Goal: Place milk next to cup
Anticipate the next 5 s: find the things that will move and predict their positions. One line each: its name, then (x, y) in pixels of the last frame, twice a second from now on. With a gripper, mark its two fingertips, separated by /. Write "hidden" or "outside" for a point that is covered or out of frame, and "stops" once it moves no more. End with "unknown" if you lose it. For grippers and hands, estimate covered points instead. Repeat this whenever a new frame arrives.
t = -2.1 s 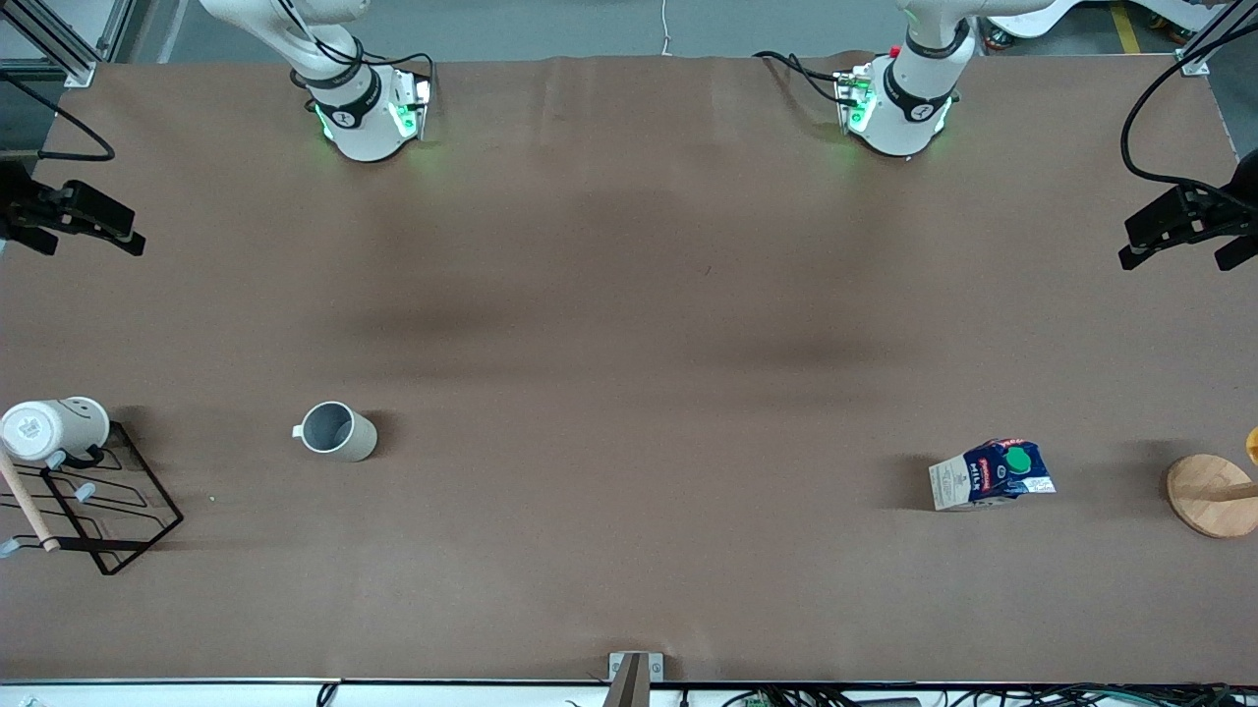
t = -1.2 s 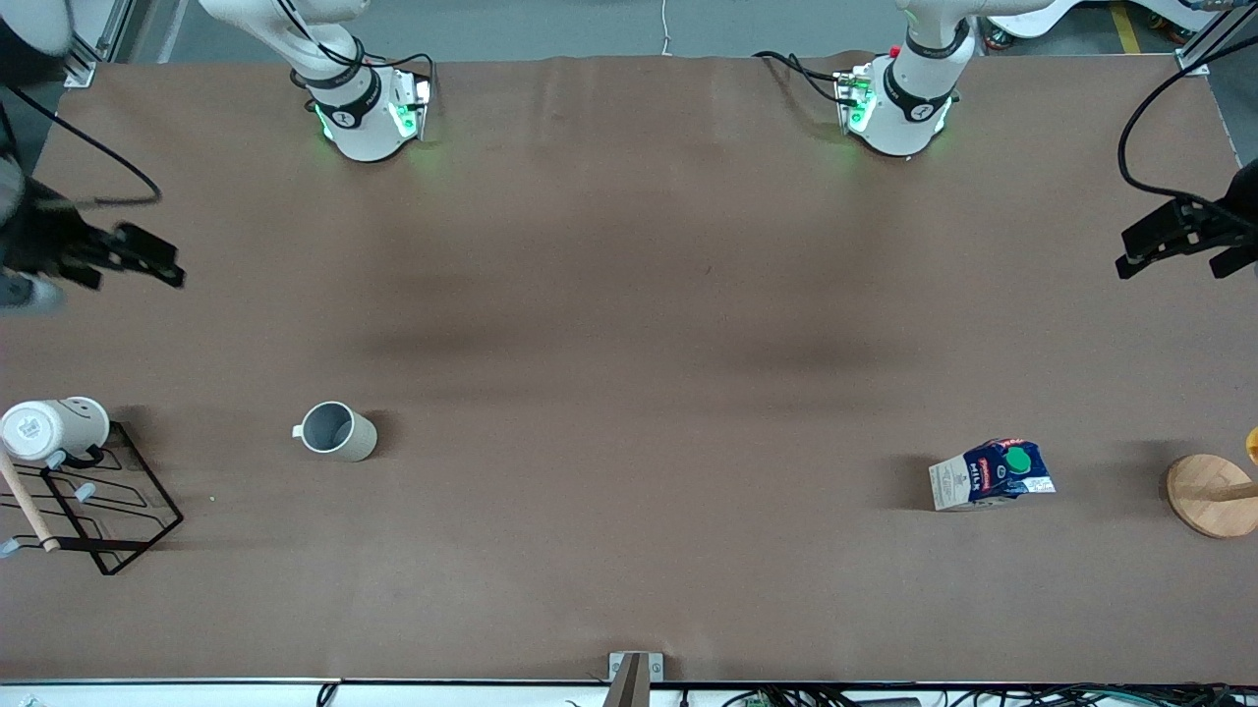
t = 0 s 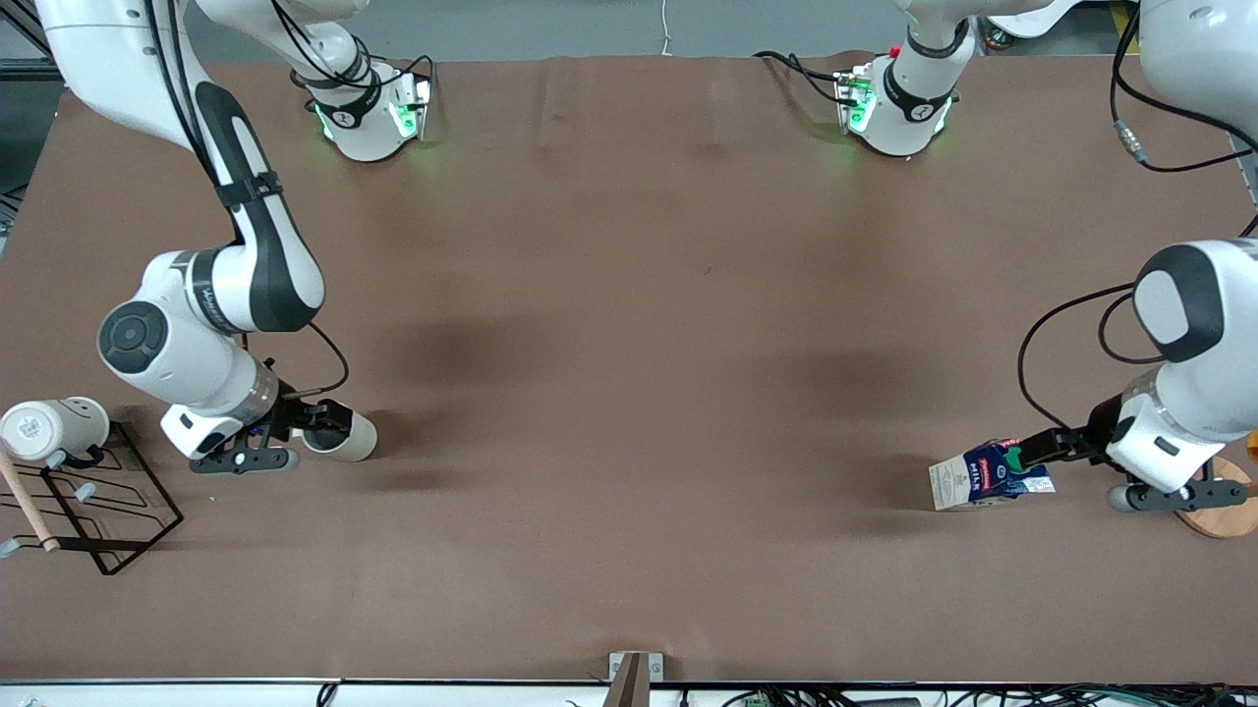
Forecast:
grey cup: (336, 430) (336, 430) (336, 430) (342, 434) (378, 430) (477, 413) (546, 409) (565, 414) (570, 415) stops
blue and white milk carton: (991, 475) (991, 475) (990, 475) (985, 479) (969, 481) (933, 481) (852, 447) (774, 401) (745, 385) (721, 372) (696, 355)
robot's left gripper: (1026, 463)/(1090, 459) (1000, 479)/(1060, 474) (985, 481)/(1041, 477) (989, 482)/(1021, 480) (975, 488)/(1000, 488) (939, 487)/(965, 486) (851, 446)/(878, 443) (770, 392)/(798, 389) (718, 364)/(746, 360) (695, 349)/(723, 346) (690, 344)/(718, 341)
robot's right gripper: (289, 436)/(346, 431) (316, 431)/(369, 428) (331, 428)/(381, 425) (353, 430)/(366, 430) (362, 436)/(365, 437) (486, 411)/(489, 411) (573, 397)/(576, 398) (589, 407)/(591, 407) (595, 409)/(598, 409) (596, 411)/(615, 413) (568, 420)/(621, 426)

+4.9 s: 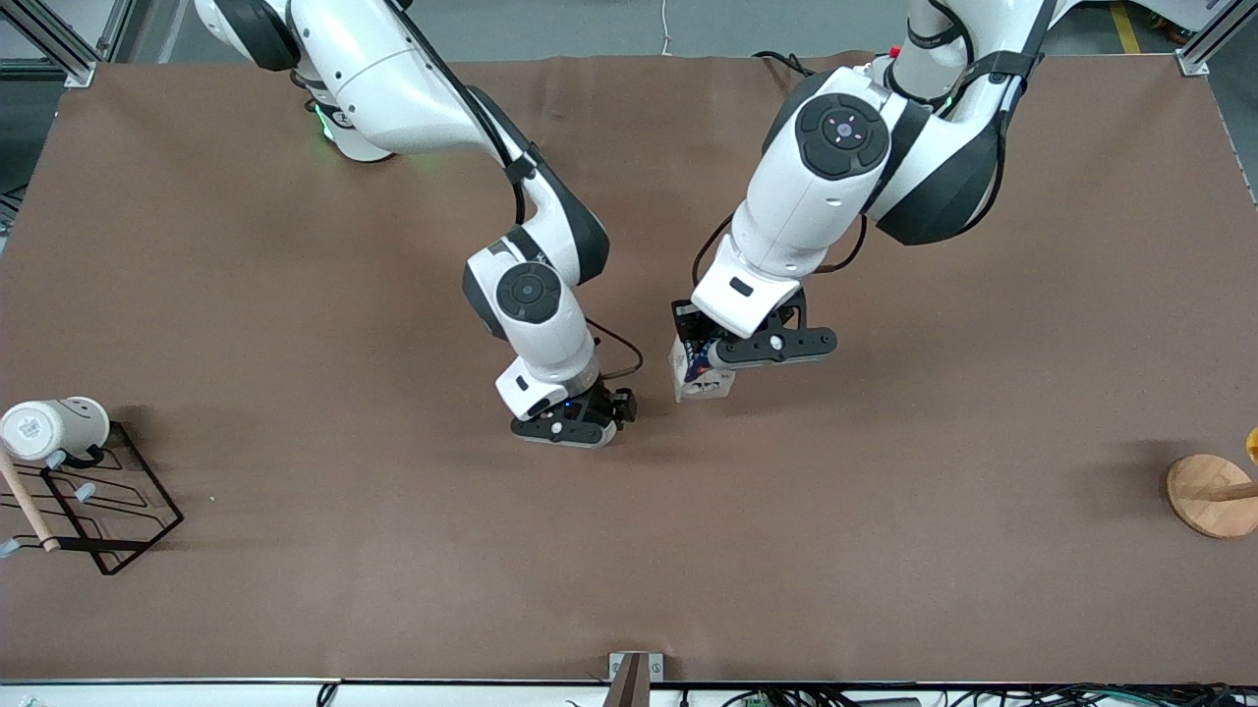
blue and white milk carton: (702, 361) (667, 336) (613, 321) (598, 335) (597, 346) stops
robot's left gripper: (694, 347)/(722, 345) (655, 315)/(683, 313) (594, 302)/(619, 303) (579, 320)/(603, 321) (578, 335)/(601, 336) (565, 337)/(610, 338) (569, 334)/(634, 332) (757, 404)/(821, 377) (934, 418)/(998, 388) (1028, 360)/(1105, 351) (1039, 292)/(1120, 289)
robot's right gripper: (572, 419)/(621, 423) (542, 416)/(596, 430) (294, 421)/(351, 435) (127, 396)/(191, 398) (34, 307)/(110, 301) (38, 260)/(114, 252) (15, 254)/(99, 244) (27, 253)/(112, 244) (36, 244)/(118, 242) stops

